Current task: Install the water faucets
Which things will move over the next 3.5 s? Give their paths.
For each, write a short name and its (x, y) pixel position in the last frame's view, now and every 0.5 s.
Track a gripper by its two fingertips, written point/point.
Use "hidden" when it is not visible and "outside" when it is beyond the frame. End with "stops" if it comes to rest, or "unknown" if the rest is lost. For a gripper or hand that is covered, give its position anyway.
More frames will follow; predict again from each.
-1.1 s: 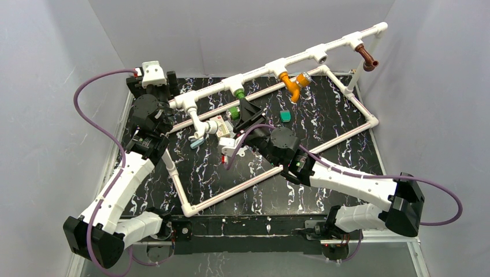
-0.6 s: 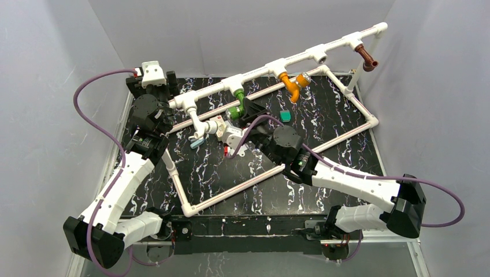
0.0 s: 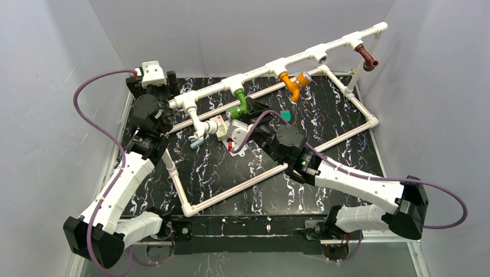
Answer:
right gripper: (240, 114)/(249, 98) (247, 127)/(260, 110) (265, 143)/(293, 118) (281, 153)/(321, 130) (290, 150)/(327, 140) (304, 138)/(339, 138) (312, 137)/(346, 140) (310, 136)/(345, 138)

